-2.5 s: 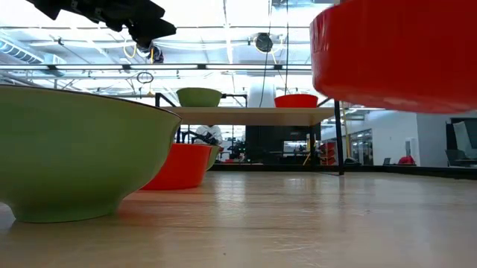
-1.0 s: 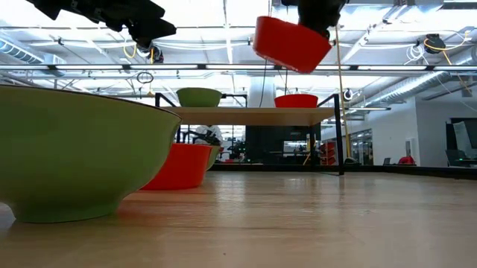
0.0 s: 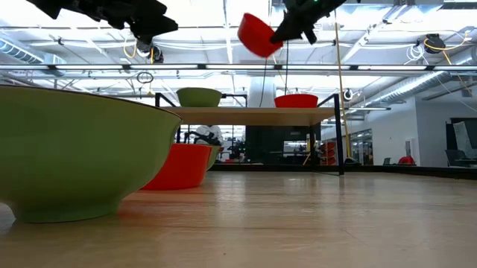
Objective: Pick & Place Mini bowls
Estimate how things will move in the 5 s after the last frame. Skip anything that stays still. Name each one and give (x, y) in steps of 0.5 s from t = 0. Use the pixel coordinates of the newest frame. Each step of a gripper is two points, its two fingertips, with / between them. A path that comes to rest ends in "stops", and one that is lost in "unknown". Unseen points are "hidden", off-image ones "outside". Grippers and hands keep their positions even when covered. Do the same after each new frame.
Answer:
red bowl: (259, 35) (257, 10) (270, 29) (286, 60) (290, 83) (294, 88) stops
robot's left gripper: (181, 26)/(168, 11) (186, 24)/(179, 17) (189, 21)/(185, 18) (187, 37)/(187, 34) stops
robot's right gripper: (271, 40)/(271, 40) (268, 9)/(268, 9) (279, 44)/(279, 44) (294, 63)/(294, 63) (299, 88)/(299, 88) (303, 90)/(303, 90) stops

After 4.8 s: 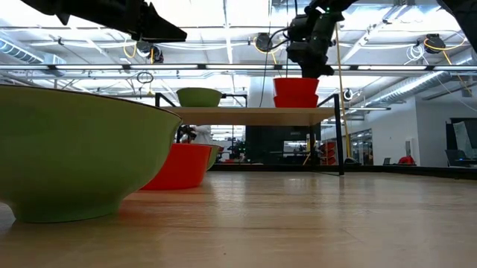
red bowl: (296, 89) (295, 90) (297, 97) stops
robot's right gripper: (304, 90)/(304, 90) (303, 90)/(303, 90) (303, 94)/(303, 94) (305, 102)/(305, 102) (302, 98)/(305, 99) (291, 76)/(295, 78) (274, 65)/(277, 67) (261, 50)/(263, 54) (254, 38)/(256, 43) (251, 25)/(251, 30) (250, 12)/(249, 19)

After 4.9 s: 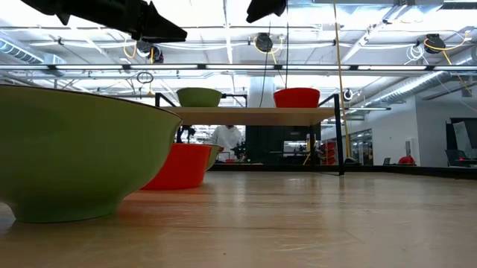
robot's left gripper: (187, 38)/(188, 34) (188, 36)/(186, 25) (167, 76)/(169, 61) (161, 122)/(175, 111) (145, 139)/(164, 132) (141, 157)/(162, 152) (152, 158)/(173, 153) (152, 158)/(173, 153) (152, 158)/(173, 153) (152, 158)/(173, 153) (159, 156)/(166, 155)
robot's right gripper: (252, 15)/(251, 21) (274, 21)/(273, 26) (299, 34)/(300, 36) (309, 47)/(310, 48) (310, 52)/(311, 52) stops

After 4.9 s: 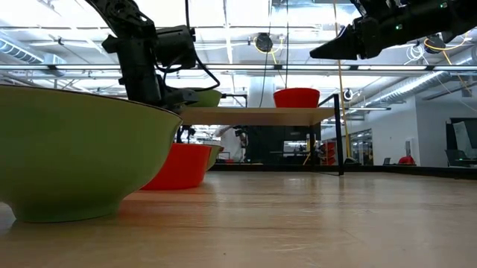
green bowl with patterned interior: (192, 159) (193, 159) (197, 158) (210, 154) (226, 127) (242, 68) (236, 35) (220, 29) (209, 38) (200, 47) (198, 64)
robot's left gripper: (157, 157)/(167, 154) (164, 154)/(165, 153) (171, 153)/(172, 152) (188, 146)/(189, 146) (212, 127)/(212, 127) (237, 72)/(237, 71) (223, 31)/(223, 30) (208, 23)/(208, 23) (185, 43)/(186, 43) (190, 36)/(190, 36) (186, 62)/(186, 62)

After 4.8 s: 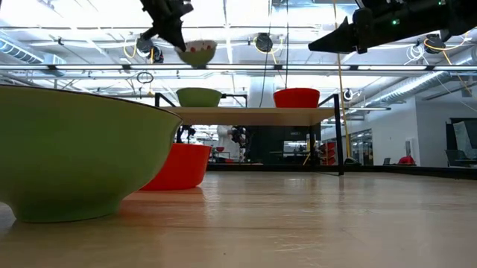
green bowl with patterned interior: (196, 54) (201, 80) (198, 92) stops
robot's left gripper: (183, 52)/(184, 51) (190, 77)/(190, 77) (187, 89)/(187, 89) (184, 90)/(185, 90) (184, 90)/(186, 89) (184, 90)/(190, 88) (198, 81)/(202, 78) (225, 65)/(225, 65) (221, 58)/(221, 58) (220, 52)/(220, 52) (217, 74)/(217, 74)
robot's right gripper: (309, 46)/(310, 47) (309, 47)/(310, 48) (309, 48)/(310, 49) (309, 48)/(310, 49) (309, 48)/(310, 49) (309, 48)/(310, 49) (309, 48)/(311, 50) (311, 55)/(312, 56) (314, 63)/(315, 65) (314, 61)/(314, 63) (313, 59)/(314, 61)

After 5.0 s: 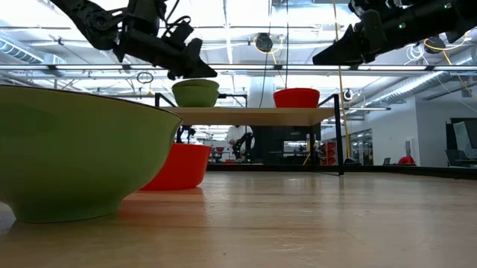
robot's left gripper: (217, 74)/(217, 74) (211, 82)/(211, 82) (204, 65)/(204, 65) (192, 82)/(192, 82) (193, 84)/(194, 84) (194, 78)/(194, 78) (186, 29)/(186, 29) (154, 10)/(153, 4) (116, 54)/(105, 26) (105, 77)/(91, 42) (83, 121)/(73, 106)
robot's right gripper: (313, 59)/(314, 61) (313, 59)/(314, 61) (313, 59)/(314, 61) (314, 60)/(314, 62) (314, 60)/(314, 62) (314, 60)/(314, 62) (314, 60)/(314, 62) (314, 60)/(314, 62) (311, 50)/(312, 53) (310, 45)/(311, 46) (310, 45)/(311, 46)

